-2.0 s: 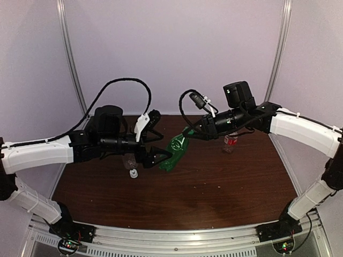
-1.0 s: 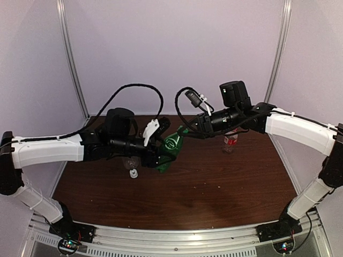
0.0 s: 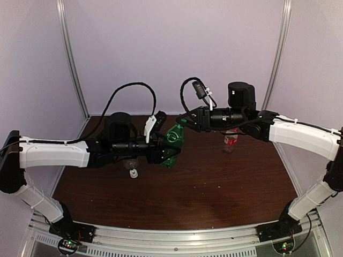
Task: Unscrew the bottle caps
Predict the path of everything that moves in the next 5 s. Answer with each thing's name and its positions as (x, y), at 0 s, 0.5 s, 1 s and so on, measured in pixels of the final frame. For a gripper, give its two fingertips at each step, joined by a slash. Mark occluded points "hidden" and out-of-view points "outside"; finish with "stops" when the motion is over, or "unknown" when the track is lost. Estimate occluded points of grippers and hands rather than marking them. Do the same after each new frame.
green plastic bottle: (173, 145) (173, 144) (172, 149) (172, 154) (174, 152) (172, 149) (171, 147) (170, 147) (170, 153) (170, 155) (170, 152)
green bottle cap: (182, 121) (181, 120) (180, 123) (179, 128) (181, 127) (179, 123) (178, 122) (177, 122) (174, 127) (175, 129) (175, 126)
robot's left gripper: (175, 143)/(180, 150) (175, 143)/(180, 150) (177, 153)/(177, 161) (178, 156)/(176, 165) (179, 151)/(179, 159) (176, 147)/(179, 155) (174, 145)/(178, 153) (174, 145)/(178, 152) (176, 152)/(175, 162) (177, 154)/(174, 164) (175, 150)/(177, 159)
robot's right gripper: (176, 121)/(179, 119) (176, 119)/(178, 118) (176, 130)/(175, 127) (175, 133)/(171, 127) (175, 115)/(179, 110) (172, 119)/(179, 116) (173, 122)/(176, 120) (172, 122)/(175, 121) (171, 132)/(169, 127) (174, 134)/(169, 126) (176, 111)/(179, 104)

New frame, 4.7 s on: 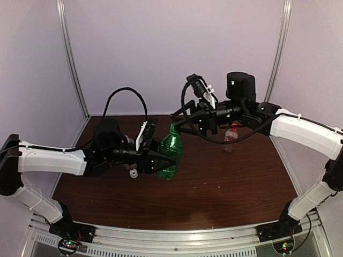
green plastic bottle: (170, 154) (169, 151) (167, 147) (167, 147) (167, 147) (167, 157) (167, 156) (167, 150) (164, 139) stops
green bottle cap: (175, 127) (174, 125) (173, 123) (172, 122) (171, 122) (172, 130) (172, 129) (172, 124) (168, 114) stops
robot's left gripper: (176, 152)/(175, 162) (173, 147)/(176, 156) (170, 145)/(175, 153) (168, 145)/(174, 152) (170, 145)/(174, 153) (175, 158)/(169, 169) (176, 160)/(169, 171) (174, 148)/(172, 159) (166, 136)/(171, 145) stops
robot's right gripper: (175, 127)/(171, 119) (174, 110)/(183, 106) (168, 120)/(176, 118) (168, 122)/(172, 121) (167, 122)/(170, 120) (172, 135)/(168, 130) (173, 139)/(168, 131) (176, 126)/(175, 116) (170, 112)/(179, 109) (163, 113)/(171, 110) (163, 114)/(167, 113)

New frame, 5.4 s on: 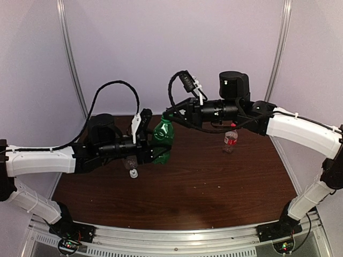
green plastic bottle: (162, 140) (165, 152) (165, 153) (166, 147) (165, 142) (165, 142) (165, 142) (165, 146) (166, 153) stops
green bottle cap: (167, 115) (170, 125) (171, 126) (171, 122) (171, 118) (171, 117) (171, 118) (172, 121) (172, 126) stops
robot's left gripper: (167, 138)/(171, 148) (172, 153)/(170, 164) (172, 151)/(170, 163) (171, 145)/(172, 156) (170, 141)/(173, 150) (169, 140)/(173, 150) (168, 141)/(173, 150) (168, 141)/(172, 150) (173, 151)/(171, 163) (174, 160)/(168, 172) (174, 156)/(169, 168)
robot's right gripper: (164, 116)/(166, 113) (173, 131)/(170, 125) (180, 134)/(174, 124) (182, 109)/(184, 103) (169, 113)/(177, 110) (167, 115)/(173, 113) (165, 117)/(170, 115) (165, 119)/(168, 117) (170, 131)/(168, 125) (173, 140)/(168, 133) (177, 139)/(169, 127)

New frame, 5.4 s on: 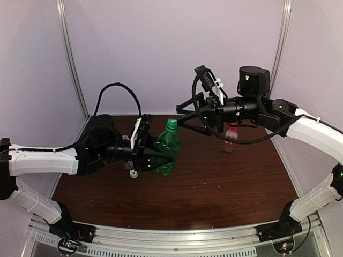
green plastic bottle: (167, 149) (166, 142) (165, 141) (164, 141) (164, 147) (164, 163) (162, 168) (159, 160) (148, 137) (141, 128) (136, 123)
green bottle cap: (172, 123) (171, 117) (171, 116) (170, 115) (169, 122) (172, 137) (176, 139) (184, 130) (188, 142) (186, 165) (176, 178)
robot's left gripper: (173, 147)/(173, 159) (170, 140)/(173, 150) (168, 139)/(173, 148) (168, 138)/(172, 148) (169, 145)/(170, 156) (171, 164)/(166, 176) (171, 169)/(162, 181) (166, 156)/(160, 171) (153, 134)/(155, 147) (142, 125)/(150, 134) (136, 121)/(145, 129)
robot's right gripper: (178, 122)/(177, 110) (167, 112)/(178, 106) (164, 116)/(171, 113) (165, 115)/(169, 113) (167, 121)/(168, 117) (172, 141)/(168, 135) (178, 142)/(172, 137) (186, 129)/(184, 123) (187, 143)/(188, 139) (182, 167)/(184, 164) (171, 179)/(174, 176)

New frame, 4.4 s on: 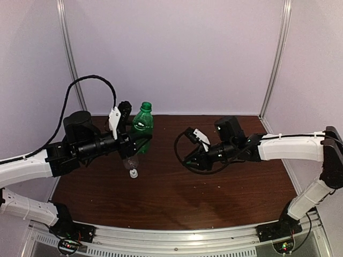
green plastic bottle: (142, 128) (136, 123) (134, 122) (134, 123) (135, 126) (145, 135) (154, 143) (156, 145) (156, 146) (158, 145) (167, 159)
green bottle cap: (188, 163) (176, 178) stops
robot's left gripper: (144, 126)/(151, 135) (137, 121)/(145, 130) (135, 120)/(143, 128) (135, 121)/(143, 129) (135, 124)/(144, 132) (146, 132)/(153, 141) (157, 142)/(162, 152) (159, 144)/(164, 153) (157, 142)/(165, 154) (148, 140)/(161, 156) (127, 132)/(145, 145)
robot's right gripper: (183, 164)/(185, 160) (172, 180)/(175, 177) (170, 178)/(174, 175) (172, 179)/(176, 174) (174, 174)/(182, 165) (174, 141)/(182, 129) (164, 125)/(171, 116) (157, 132)/(161, 127) (157, 131)/(160, 127) (160, 131)/(164, 127) (163, 148)/(167, 145)

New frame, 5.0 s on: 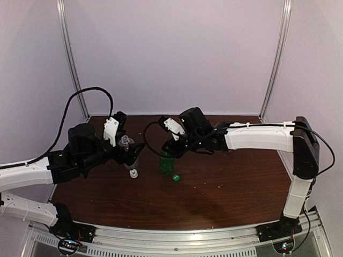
clear bottle with red label and red cap: (230, 139) (230, 139) (230, 139) (230, 139) (230, 139) (230, 139) (230, 139) (232, 137) (212, 135) (188, 138) (173, 143)
robot's left gripper: (126, 132)/(144, 144) (120, 131)/(140, 142) (119, 131)/(139, 142) (119, 132)/(139, 143) (119, 132)/(139, 143) (120, 133)/(139, 144) (121, 134)/(140, 145) (121, 134)/(141, 145) (142, 130)/(157, 145) (166, 134)/(173, 151) (174, 142)/(178, 157)
robot's right gripper: (163, 149)/(168, 145) (164, 150)/(168, 146) (161, 153)/(171, 144) (174, 133)/(189, 123) (217, 118)/(233, 114) (227, 127)/(241, 125) (229, 129)/(236, 128) (230, 126)/(235, 125) (214, 115)/(218, 114) (187, 120)/(189, 117) (172, 126)/(173, 124)

